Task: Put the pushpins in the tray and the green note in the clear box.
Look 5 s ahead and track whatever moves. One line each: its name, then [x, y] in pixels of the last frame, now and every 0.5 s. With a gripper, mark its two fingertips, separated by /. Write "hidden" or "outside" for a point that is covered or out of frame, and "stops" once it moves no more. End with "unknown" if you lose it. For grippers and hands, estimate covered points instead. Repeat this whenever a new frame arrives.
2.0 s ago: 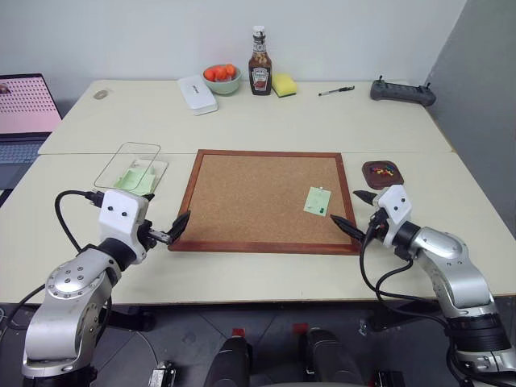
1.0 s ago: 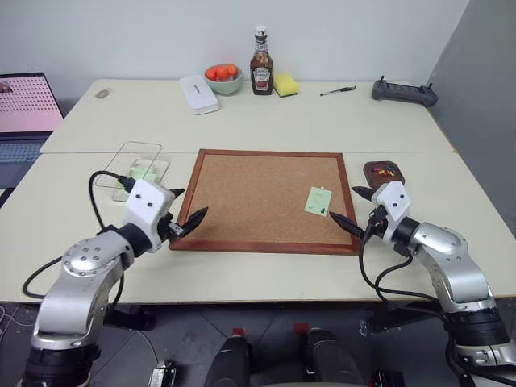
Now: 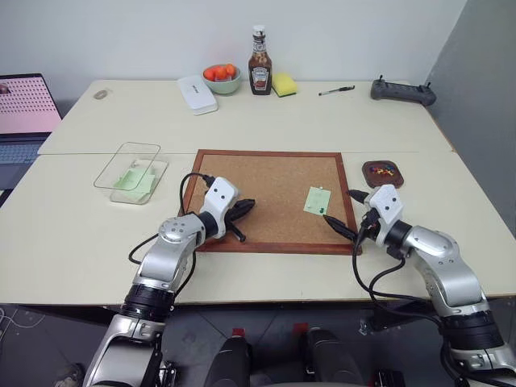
right gripper: [322, 214]/[347, 191] [315, 192]/[339, 173] [313, 194]/[329, 181] [317, 189]/[322, 185] [318, 188]/[320, 185] [315, 178]/[318, 176] [360, 163]/[363, 161] [372, 172]/[375, 169] [374, 174]/[383, 165] [354, 186]/[369, 172] [318, 208]/[330, 195]

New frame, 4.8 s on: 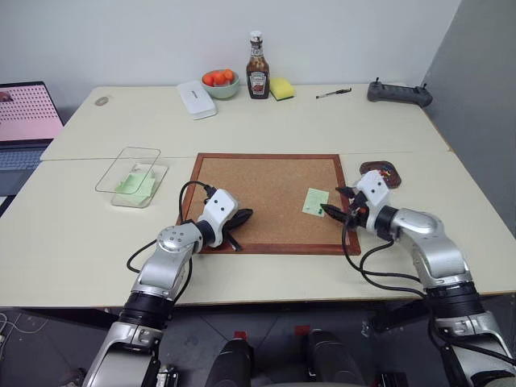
green pushpin: [320, 212] [320, 212] hidden hidden [349, 177] hidden hidden hidden [387, 173] stops
right gripper: [320, 205]/[335, 189] [315, 214]/[324, 204] [313, 211]/[318, 205] [312, 206]/[314, 202] [332, 188]/[334, 185] [366, 176]/[368, 173] [379, 175]/[385, 170] [377, 175]/[387, 163] [313, 207]/[322, 192] [300, 214]/[309, 202] [298, 209]/[304, 201]

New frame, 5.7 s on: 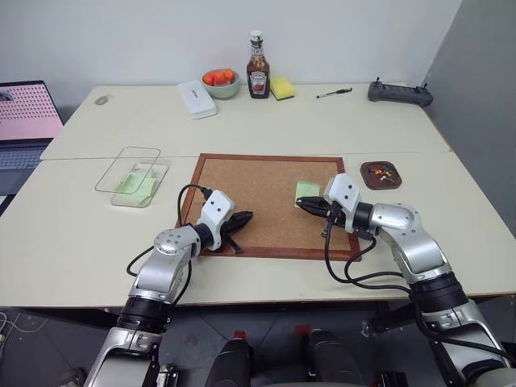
clear pushpin: [299, 202] [294, 201] [287, 204] [285, 204] [283, 204] [289, 192] [292, 184] hidden hidden hidden hidden
green note: [307, 195] [300, 191] [292, 189] [290, 189] [287, 190] [284, 185] [283, 186] [282, 194] [281, 200] [271, 193] [205, 163]
left gripper: [252, 212]/[253, 214] [261, 197]/[271, 201] [276, 187]/[288, 191] [290, 185]/[295, 187] [293, 185]/[295, 187] [289, 184]/[290, 187] [286, 179]/[287, 182] [284, 185]/[285, 188] [284, 192]/[284, 194] [272, 185]/[273, 187] [204, 154]/[205, 157]
right gripper: [295, 202]/[297, 199] [290, 203]/[291, 199] [283, 206]/[283, 202] [281, 206]/[281, 202] [280, 206]/[280, 202] [286, 194]/[287, 189] [288, 186]/[289, 182] [328, 173]/[331, 170] [371, 171]/[375, 167] [360, 173]/[372, 161] [319, 175]/[336, 148]

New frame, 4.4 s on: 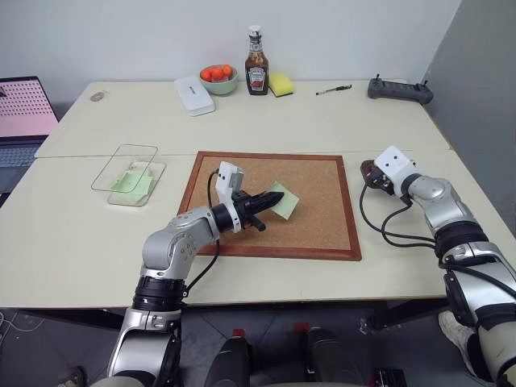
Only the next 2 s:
green note: [281, 200] [228, 165] [111, 155] [114, 165] [126, 177]
left gripper: [283, 192]/[284, 194] [227, 156]/[228, 159] [111, 147]/[113, 149] [105, 156]/[114, 158] [93, 160]/[128, 162]
right gripper: [367, 173]/[377, 165] [334, 172]/[352, 146] [259, 189]/[271, 158] [248, 200]/[260, 168] [248, 201]/[260, 168]

